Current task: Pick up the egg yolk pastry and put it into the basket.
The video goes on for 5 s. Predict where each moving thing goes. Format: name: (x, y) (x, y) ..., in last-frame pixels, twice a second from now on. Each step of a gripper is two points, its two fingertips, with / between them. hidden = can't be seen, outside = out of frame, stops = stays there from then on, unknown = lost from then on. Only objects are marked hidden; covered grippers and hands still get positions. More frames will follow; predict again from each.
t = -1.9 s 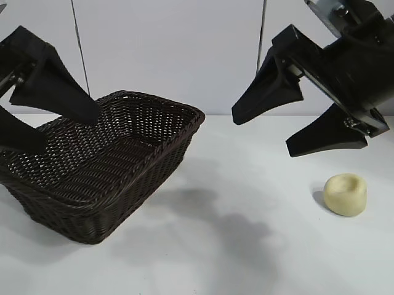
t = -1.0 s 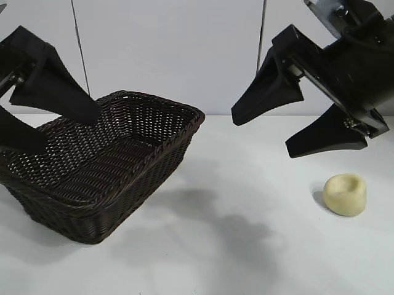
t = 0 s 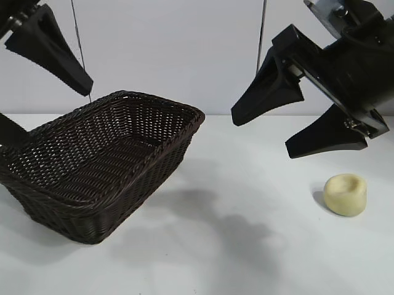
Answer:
dark brown wicker basket: (100, 165) (100, 165) (100, 165) (100, 165) (100, 165) (100, 165) (102, 164) (117, 159) (131, 154) (142, 163) (151, 181)
left gripper: (89, 88)/(26, 140) (83, 73)/(16, 124) (48, 119)/(1, 151) (44, 121)/(0, 157) (50, 154)/(0, 194) (49, 174)/(4, 214) (35, 188)/(20, 208) (41, 171)/(26, 187) (46, 154)/(32, 165) (58, 151)/(43, 159) (72, 166)/(56, 172)

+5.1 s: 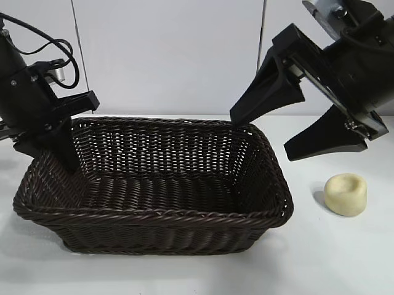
left gripper: (75, 170)/(59, 176) (80, 169)/(62, 175) (94, 146)/(37, 160) (62, 114)/(18, 128) (3, 114)/(0, 126) outside outside outside outside outside outside
right gripper: (233, 120)/(287, 153) (233, 120)/(287, 153) (233, 120)/(287, 153) (233, 120)/(287, 153) (233, 120)/(287, 153) (233, 120)/(287, 153) (233, 120)/(287, 153) (233, 120)/(287, 153) (232, 120)/(286, 153) (230, 86)/(285, 125) (296, 108)/(359, 121)

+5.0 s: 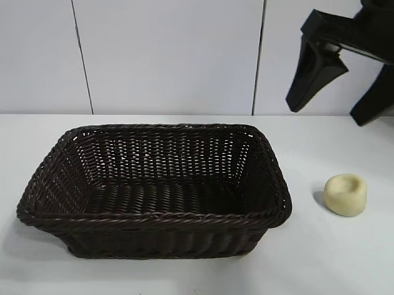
pale yellow egg yolk pastry: (345, 195) (345, 195) (345, 195) (347, 167) (350, 121) (341, 87) (214, 97) (163, 128) (167, 189) (171, 195) (172, 195)
right gripper: (292, 108)/(356, 120) (347, 117)/(393, 125) (325, 167)/(385, 183) (329, 154)/(375, 164) (343, 110)/(368, 113) (341, 78)/(351, 75) (215, 88)/(225, 85) (164, 121)/(174, 118) (160, 172)/(178, 171) (138, 161)/(195, 170) (151, 113)/(210, 119)

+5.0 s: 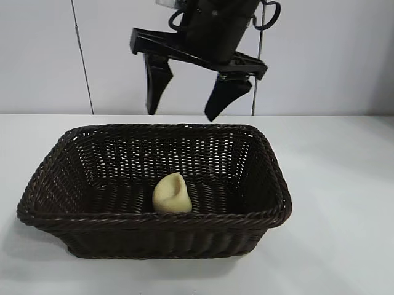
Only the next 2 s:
right gripper: (151, 113)/(210, 119) (288, 108)/(343, 106) (353, 110)/(393, 108) outside outside

